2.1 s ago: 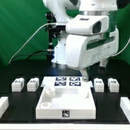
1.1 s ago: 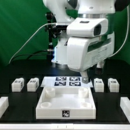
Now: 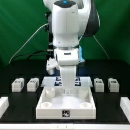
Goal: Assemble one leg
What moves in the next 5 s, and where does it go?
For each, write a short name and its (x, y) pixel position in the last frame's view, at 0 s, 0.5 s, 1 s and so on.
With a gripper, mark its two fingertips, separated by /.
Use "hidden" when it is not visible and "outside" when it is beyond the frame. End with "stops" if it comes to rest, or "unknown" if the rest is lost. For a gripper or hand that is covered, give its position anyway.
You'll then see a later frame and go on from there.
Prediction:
white square tabletop: (66, 103) (67, 102) (68, 100) (73, 103) (87, 109) (96, 112) (98, 113) stops
gripper: (67, 93)/(66, 85) (66, 92)/(65, 87) (66, 90)/(66, 89) (66, 90)/(66, 89) (88, 99)/(87, 98) (95, 102)/(94, 101) (95, 105)/(93, 98) (95, 107)/(93, 97) (95, 106)/(93, 96) (101, 93)/(112, 86) (110, 89)/(127, 85)

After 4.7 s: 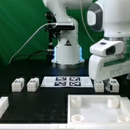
white tagged table leg: (114, 85) (114, 85) (114, 85) (114, 85) (114, 85) (114, 85) (114, 85) (113, 80) (112, 72) (110, 65) (120, 62)
gripper: (110, 90)/(125, 85) (107, 87)/(126, 84) (105, 81)/(123, 79) (111, 80)/(129, 80) (112, 83)/(129, 82) (108, 84)/(126, 83) (110, 86)/(121, 86) (111, 86)/(120, 86) (111, 85)/(119, 84) (104, 58)/(115, 57) (106, 55)/(118, 54)

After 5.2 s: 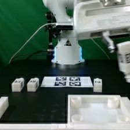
white tagged table leg: (127, 61) (129, 74) (128, 84) (126, 94) (125, 96) (123, 98) (121, 100) (124, 101) (124, 105) (125, 105) (127, 106)
gripper: (121, 51)/outside (125, 64)/outside (123, 70)/outside (119, 82)/outside (115, 91)/(127, 90) (117, 90)/(129, 89) (113, 89)/(124, 88) (115, 89)/(127, 88) (116, 94)/(127, 93) (120, 97)/outside (115, 98)/outside

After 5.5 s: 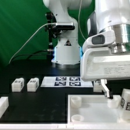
white square tabletop: (98, 113) (98, 113) (98, 113) (97, 112) (95, 112) (98, 113) stops
white tagged table leg: (128, 106) (128, 106) (128, 106) (126, 106) (121, 106) (123, 106) (123, 106) (124, 107) (125, 107) (125, 107) (123, 107)
gripper: (113, 98)/outside (113, 98)/outside (113, 99)/outside (108, 101)/outside (115, 100)/(127, 99) (115, 100)/(126, 103) (120, 99)/(124, 103) (115, 97)/outside (109, 100)/outside (117, 98)/outside (115, 97)/(126, 101)

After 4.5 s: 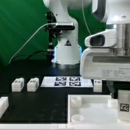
gripper: (117, 98)/outside (115, 97)/(126, 101) (122, 95)/(123, 101) (120, 93)/outside (114, 97)/outside (117, 100)/outside (119, 99)/(128, 103) (127, 99)/(125, 105) (123, 97)/outside (113, 102)/outside (118, 103)/outside

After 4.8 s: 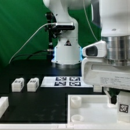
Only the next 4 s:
gripper: (113, 103)/outside (120, 103)/(128, 107) (125, 102)/(124, 107) (120, 102)/outside (111, 105)/outside (116, 106)/(129, 107) (117, 104)/(125, 108) (122, 102)/(119, 107) (124, 98)/(120, 107)

